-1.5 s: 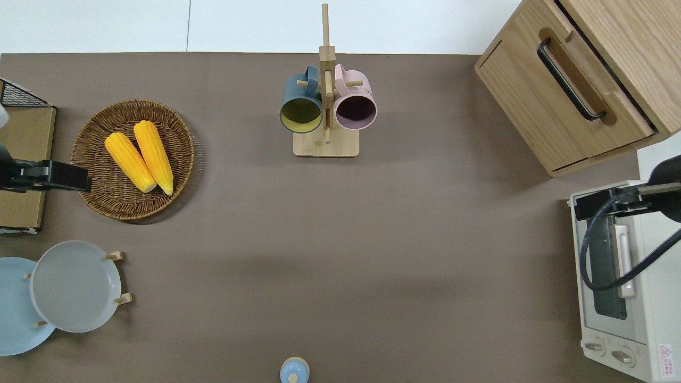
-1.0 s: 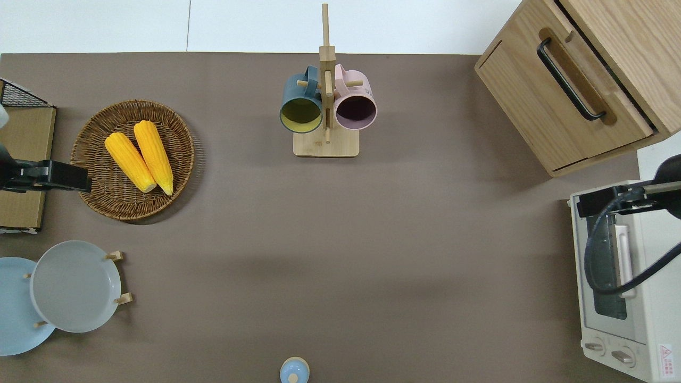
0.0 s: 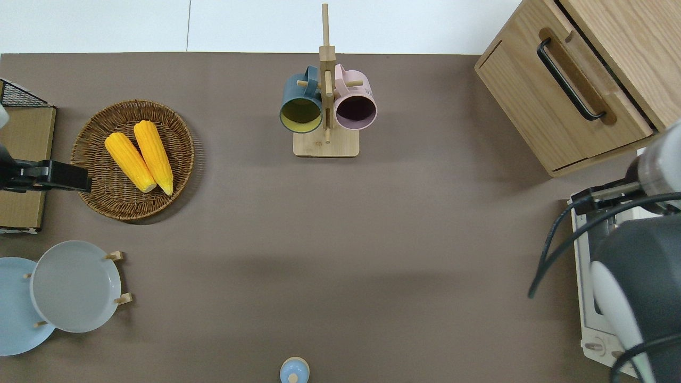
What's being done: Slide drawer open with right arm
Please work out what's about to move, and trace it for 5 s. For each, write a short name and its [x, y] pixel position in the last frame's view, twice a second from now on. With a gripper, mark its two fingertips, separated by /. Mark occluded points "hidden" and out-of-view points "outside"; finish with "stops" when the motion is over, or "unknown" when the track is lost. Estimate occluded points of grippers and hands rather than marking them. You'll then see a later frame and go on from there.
wooden drawer with black handle: [635, 48] [635, 48] [635, 48] [635, 48] [635, 48] [635, 48] [635, 48] [635, 48] [630, 51] [613, 61] [591, 75]
small green carton: hidden hidden hidden hidden hidden hidden hidden hidden [614, 74] [601, 82] [578, 95]
robot's right gripper: [664, 190]/[594, 204] [651, 154]/[582, 179] [633, 106]/[570, 138] [610, 78]/[557, 113] [585, 69]/[544, 102] [571, 72]/[540, 99] [582, 60]/[554, 86] [583, 67]/[572, 77] [576, 74]/[570, 78] [556, 86]/[550, 91] [529, 102]/[524, 106]

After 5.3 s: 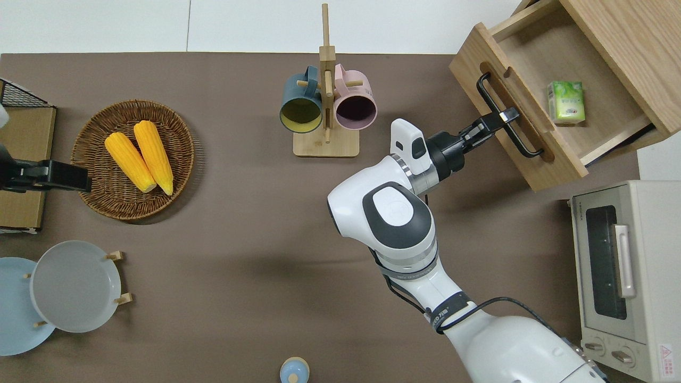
wooden drawer with black handle: [579, 82] [558, 94] [537, 106] [525, 113] stops
small green carton: [566, 102] [545, 115] [525, 128] [514, 136] [513, 137] [513, 137] [513, 137] [513, 137] [513, 137] hidden hidden
robot's right gripper: [518, 108]/[513, 112] [488, 126]/[484, 129] [468, 139]/[465, 142] [457, 147]/[454, 151] [457, 147]/[454, 151] [452, 149]/[441, 161] [451, 153]/[432, 169] [451, 167]/[419, 182] [463, 173]/[420, 192] [486, 175]/[430, 194] [523, 173]/[461, 189]

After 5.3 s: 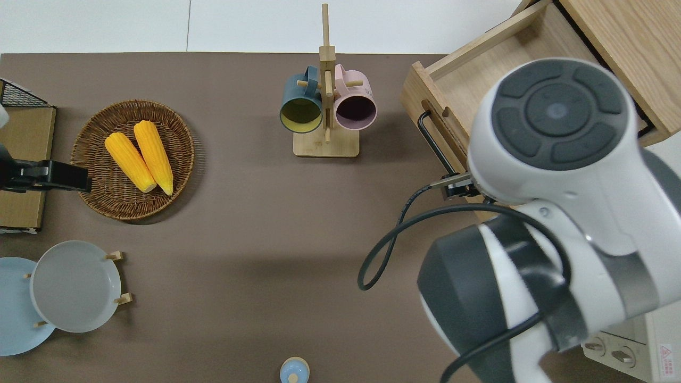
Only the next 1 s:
robot's right gripper: [544, 172]/[483, 185] [599, 162]/[538, 168] [625, 166]/[567, 165]

